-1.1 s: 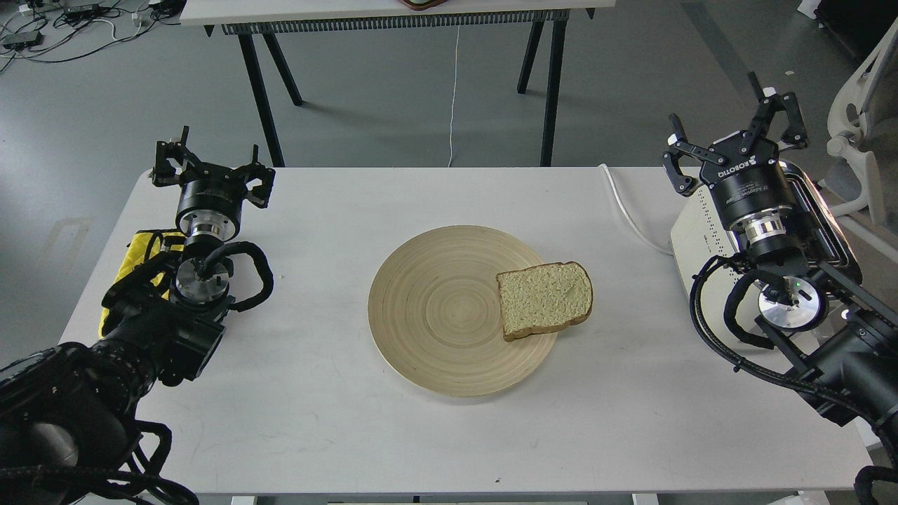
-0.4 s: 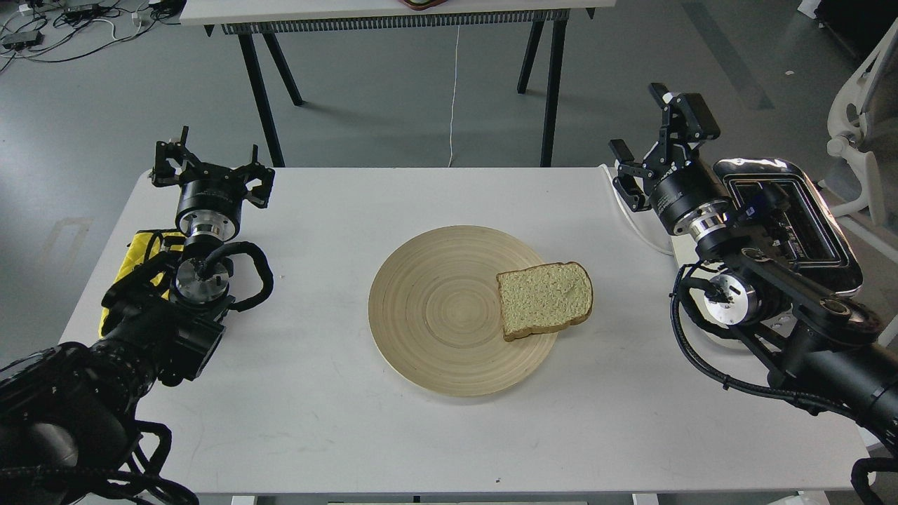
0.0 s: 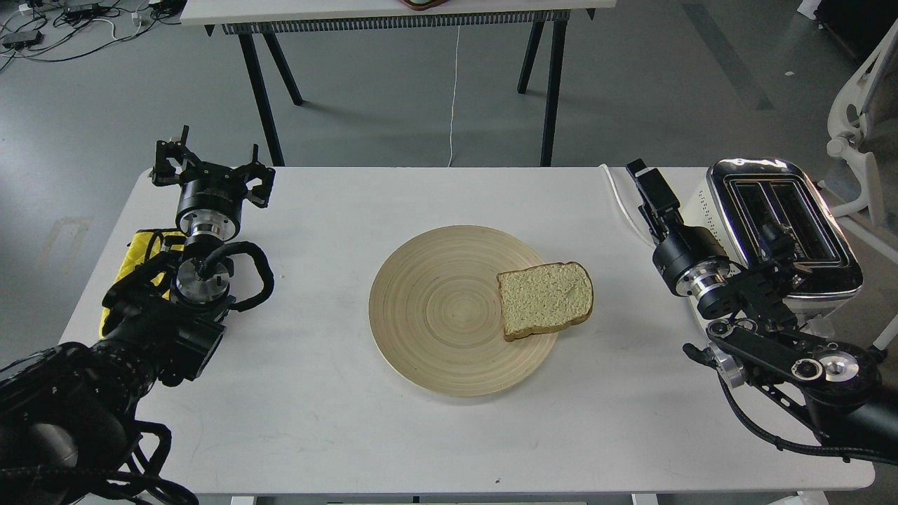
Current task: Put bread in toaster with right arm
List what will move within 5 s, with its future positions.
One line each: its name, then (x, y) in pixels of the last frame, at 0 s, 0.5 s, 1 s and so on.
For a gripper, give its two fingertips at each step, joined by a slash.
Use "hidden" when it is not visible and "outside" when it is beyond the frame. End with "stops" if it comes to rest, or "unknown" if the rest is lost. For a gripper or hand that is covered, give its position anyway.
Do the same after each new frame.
slice of bread: (543, 299) (543, 299) (543, 299) (610, 221) (779, 99) (831, 151) (817, 188) (791, 208) (767, 220) stops
robot's right gripper: (635, 174)/(646, 211) (587, 271)/(605, 297) (582, 287)/(582, 287) (594, 237)/(594, 237) outside (868, 141)/(868, 141) (871, 158)/(871, 158) (834, 190)/(836, 191) (766, 181)/(805, 200) (733, 44)/(730, 94) (586, 147)/(553, 194)

